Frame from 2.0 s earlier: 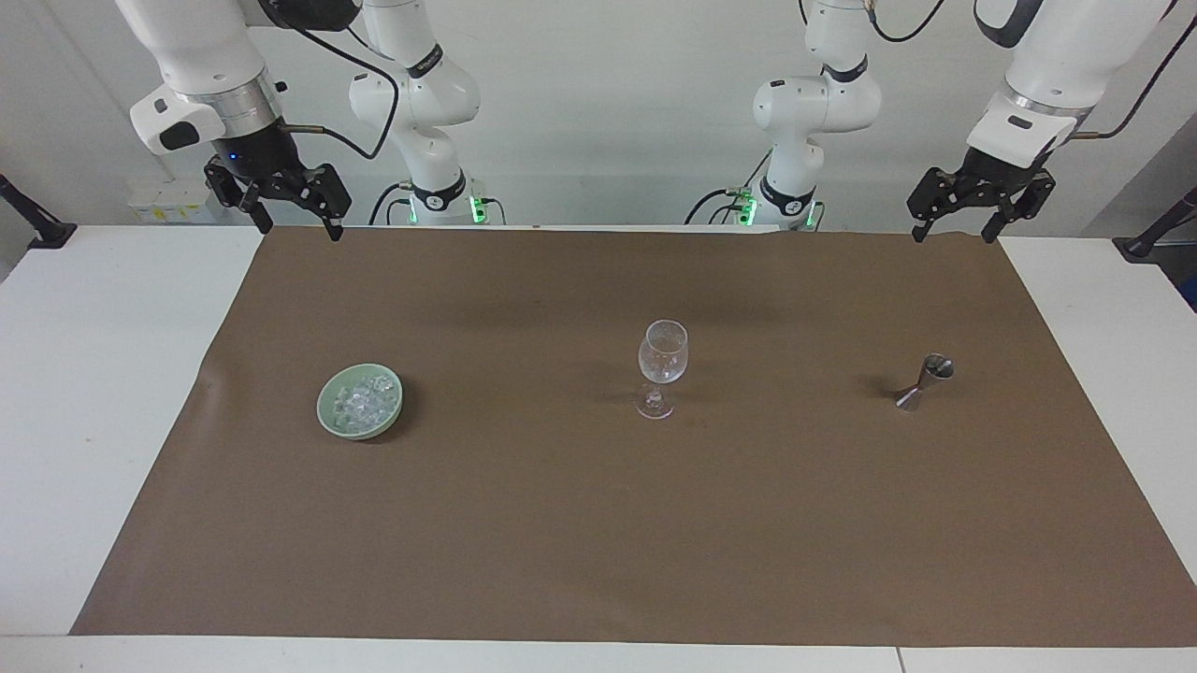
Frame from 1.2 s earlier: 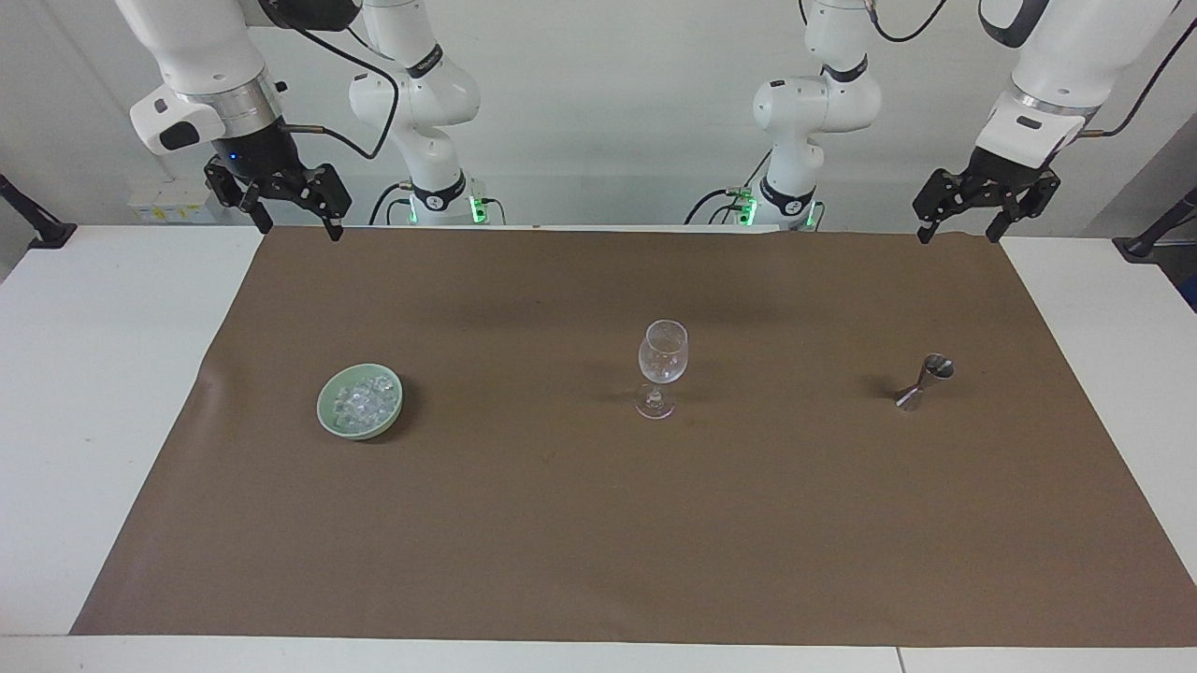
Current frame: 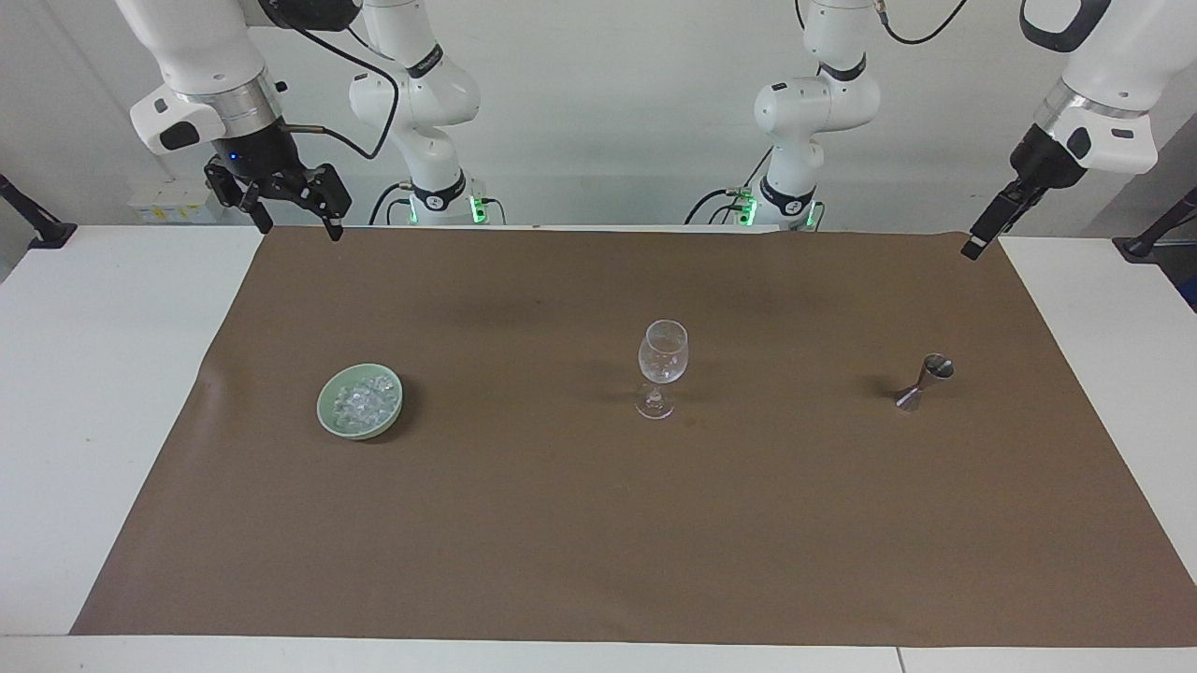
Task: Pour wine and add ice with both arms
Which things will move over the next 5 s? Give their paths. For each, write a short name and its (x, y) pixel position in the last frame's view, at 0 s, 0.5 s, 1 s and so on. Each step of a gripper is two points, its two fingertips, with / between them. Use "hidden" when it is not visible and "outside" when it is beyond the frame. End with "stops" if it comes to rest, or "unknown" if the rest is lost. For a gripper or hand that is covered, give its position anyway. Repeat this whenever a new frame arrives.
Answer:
robot's left gripper: (973, 253)/(1002, 228) (983, 253)/(1006, 225) (981, 257)/(994, 227) (1002, 272)/(992, 243) (1032, 287)/(1003, 257) (1036, 308)/(995, 279) (1048, 324)/(995, 296) (1040, 346)/(985, 317) (1015, 357)/(964, 327) (1005, 367)/(954, 338) (1014, 368)/(960, 340)

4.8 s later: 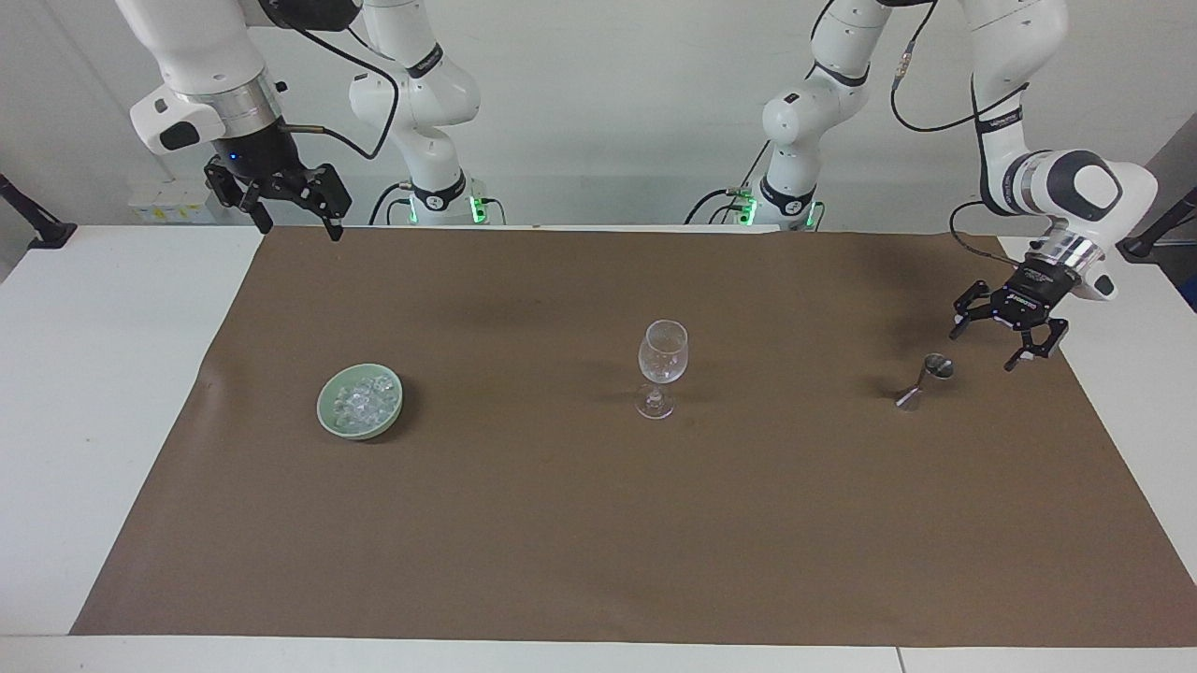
robot's left gripper: (1009, 368)/(957, 340) (1009, 370)/(956, 342) (997, 382)/(946, 352) (982, 388)/(933, 357) (974, 388)/(927, 357) (965, 389)/(919, 358) (953, 393)/(909, 361) (951, 395)/(906, 362) (946, 398)/(901, 365) (930, 394)/(908, 378) (931, 394)/(912, 380)

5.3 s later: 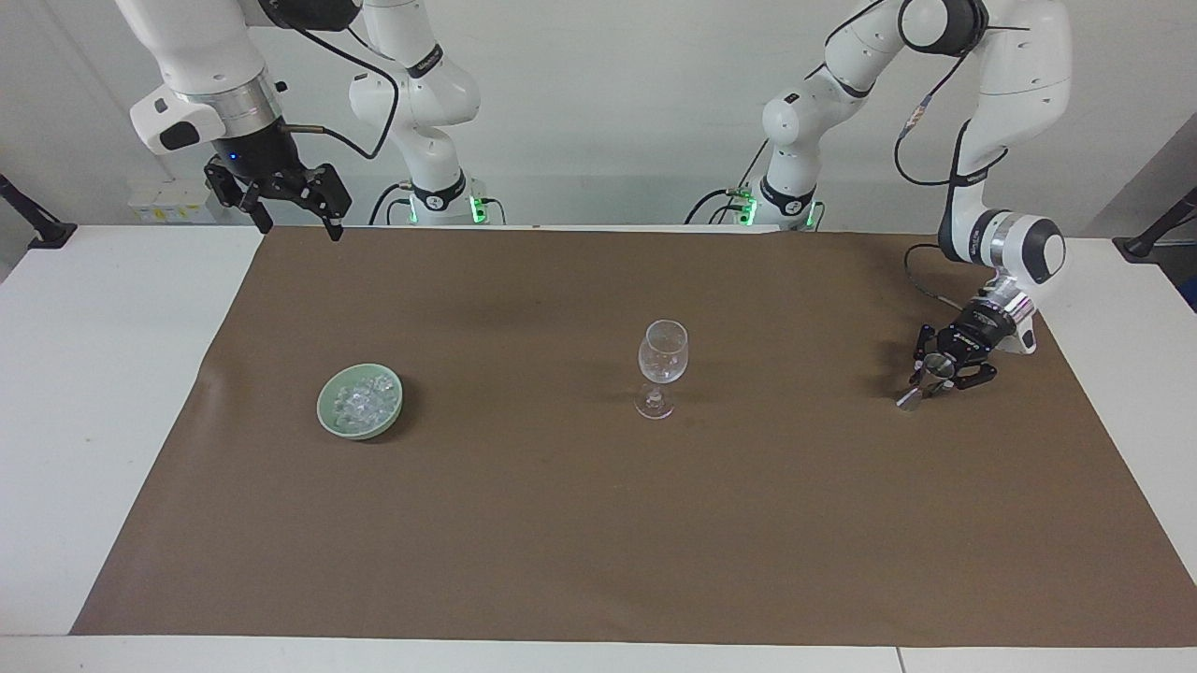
metal jigger: (924, 381) (926, 383) (925, 384) (924, 386) (914, 393) (890, 408) (860, 412) (826, 414) (801, 410) (786, 397) (764, 383)
robot's left gripper: (933, 395)/(915, 383) (930, 395)/(915, 386) (927, 395)/(917, 388) (927, 396)/(917, 389) (917, 404)/(907, 397) (892, 420)/(881, 412) (866, 427)/(855, 418) (829, 431)/(819, 422) (805, 428)/(794, 420) (794, 412)/(783, 404) (771, 397)/(761, 390)

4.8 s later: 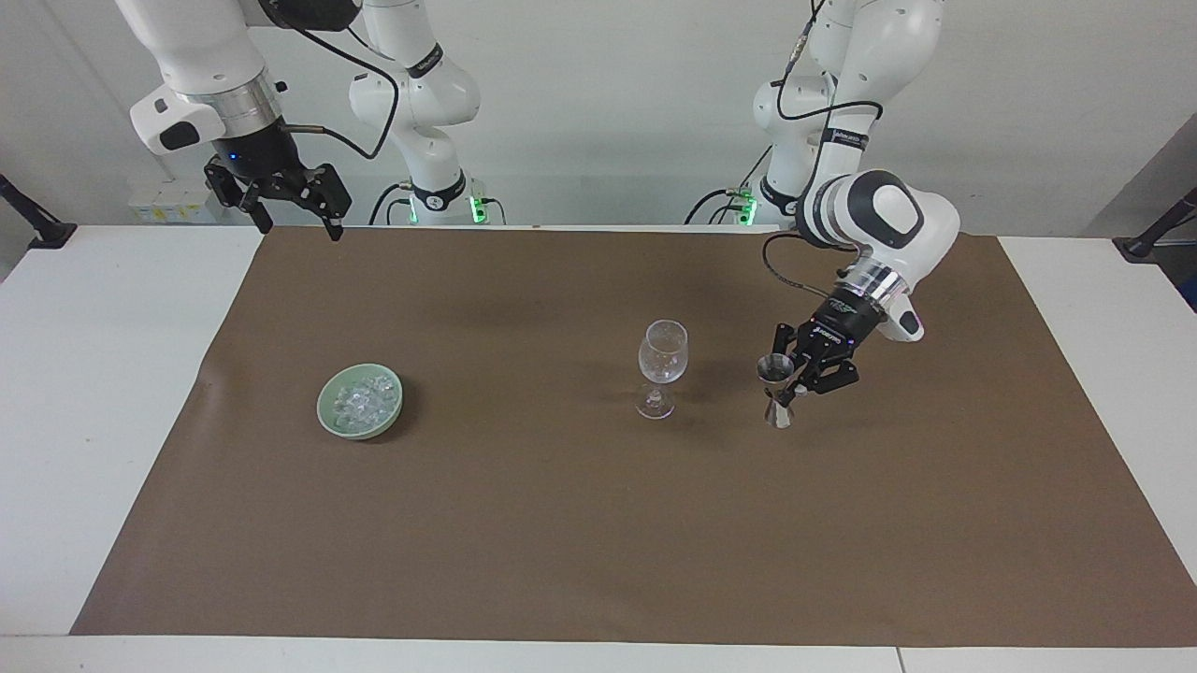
metal jigger: (776, 389) (749, 375) (725, 363) (720, 360) (717, 357) (713, 351) stops
robot's left gripper: (783, 403)/(772, 396) (756, 390)/(746, 383) (733, 377)/(723, 371) (731, 374)/(722, 368) (723, 370)/(715, 365) (717, 364)/(710, 359) stops

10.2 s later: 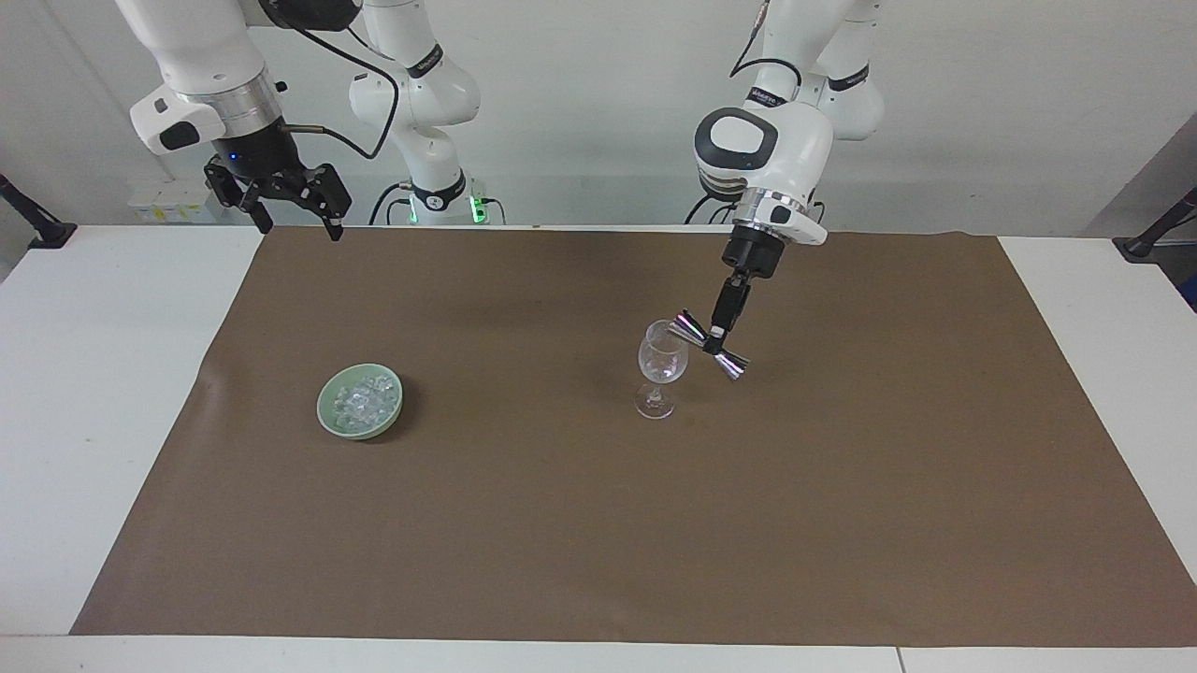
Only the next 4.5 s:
metal jigger: (709, 344) (707, 342) (707, 340) (704, 339) (702, 338) (734, 344) (818, 350) (915, 342) (955, 339) (956, 352)
robot's left gripper: (712, 353)/(712, 353) (710, 351)/(712, 352) (710, 349)/(712, 350) (704, 346)/(707, 348) (701, 345)/(706, 348) (716, 350)/(719, 352) (828, 361)/(823, 362) (932, 353)/(920, 353) (982, 343)/(968, 339) (961, 365)/(948, 360)
robot's right gripper: (269, 228)/(335, 235) (269, 228)/(335, 235) (269, 228)/(335, 235) (273, 235)/(338, 241) (276, 241)/(341, 248) (276, 240)/(341, 247) (277, 251)/(343, 257) (296, 319)/(361, 318) (301, 373)/(358, 375) (327, 384)/(375, 394)

